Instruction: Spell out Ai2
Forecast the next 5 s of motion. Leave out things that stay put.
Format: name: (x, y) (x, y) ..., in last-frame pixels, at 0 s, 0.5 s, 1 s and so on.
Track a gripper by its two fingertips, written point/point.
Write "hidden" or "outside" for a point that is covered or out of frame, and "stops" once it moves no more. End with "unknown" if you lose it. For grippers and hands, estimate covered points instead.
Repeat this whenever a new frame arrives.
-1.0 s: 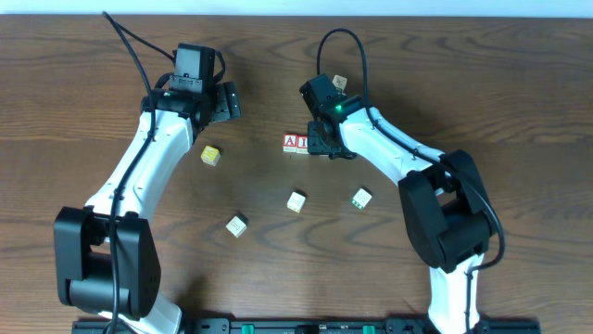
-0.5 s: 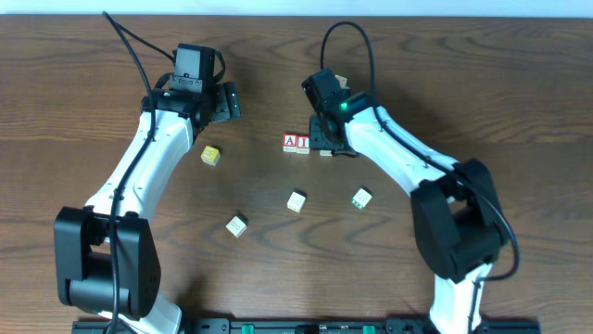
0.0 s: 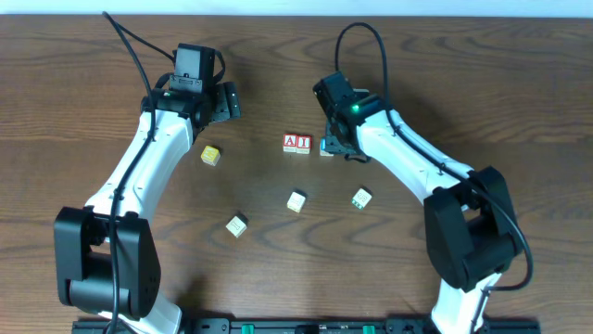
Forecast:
robot's right gripper: (343, 142)/(360, 143) (342, 146)/(358, 147) (341, 146)/(350, 147) (336, 147)/(344, 148) (332, 144)/(343, 145) (330, 140)/(341, 142) (328, 139)/(342, 140) (327, 139)/(343, 140) (361, 117)/(376, 120) (387, 120)/(438, 121) (414, 156)/(462, 151)

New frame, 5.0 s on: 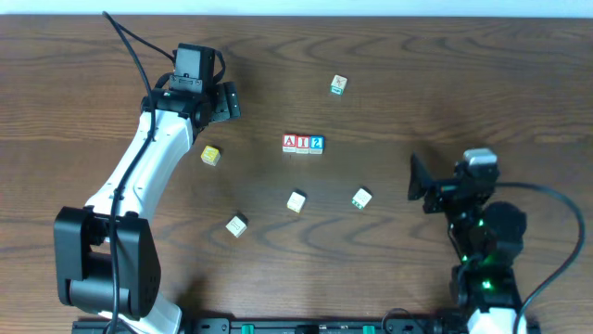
robot's left gripper: (186, 103)/(228, 97) (186, 103)/(228, 97) (186, 103)/(228, 97) (186, 103)/(228, 97) (186, 103)/(228, 97) (174, 101)/(218, 94) (95, 40)/(157, 28) (74, 167)/(135, 165) (109, 180)/(164, 174) (138, 190)/(186, 184) (143, 188)/(192, 187)
robot's right gripper: (414, 156)/(462, 151) (411, 173)/(459, 165) (420, 173)/(473, 164) (407, 192)/(453, 186) (405, 198)/(449, 193) stops

